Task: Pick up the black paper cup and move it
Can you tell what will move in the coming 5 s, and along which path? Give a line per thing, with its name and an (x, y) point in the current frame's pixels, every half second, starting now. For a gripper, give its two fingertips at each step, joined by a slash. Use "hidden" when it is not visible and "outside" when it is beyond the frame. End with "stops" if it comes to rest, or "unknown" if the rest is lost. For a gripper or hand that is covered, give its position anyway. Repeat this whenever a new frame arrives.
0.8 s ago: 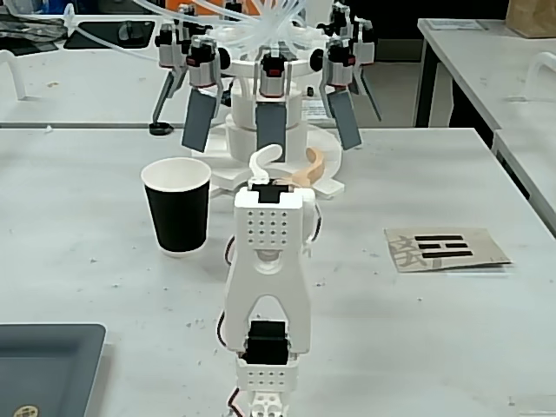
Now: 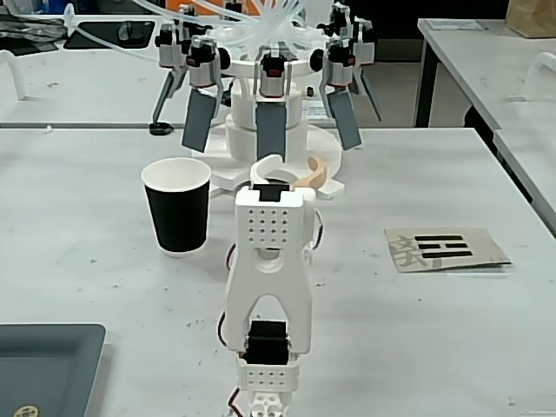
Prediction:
robot gripper: (279, 159)/(313, 161) (266, 175)/(312, 178) (249, 190)/(312, 192) (218, 197)/(304, 197) (182, 213)/(271, 198) (150, 224)/(244, 198) (135, 217)/(237, 191) (122, 210)/(230, 185) (121, 202)/(222, 181) (111, 202)/(210, 181) (128, 195)/(210, 181)

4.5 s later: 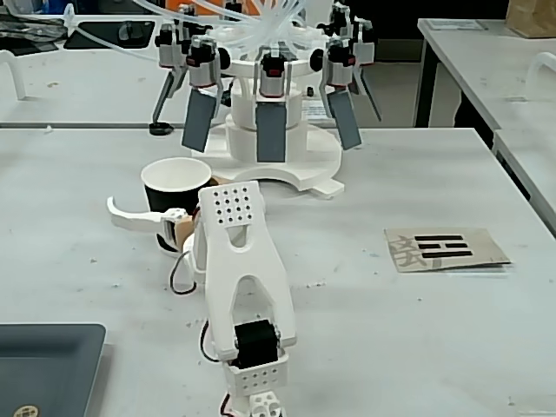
black paper cup: (177, 207) (180, 205) (183, 204) (186, 202) (188, 197) (205, 195) (221, 192) (243, 197) (264, 202) (269, 194) (271, 176)
robot gripper: (111, 202)/(210, 181) (128, 195)/(210, 181) (145, 189)/(210, 181) (159, 183)/(211, 180) (160, 179)/(214, 174) (175, 176)/(231, 171) (190, 172)/(248, 168) (212, 176)/(272, 173) (235, 181)/(297, 179) (240, 172)/(302, 171) (243, 155)/(303, 153)

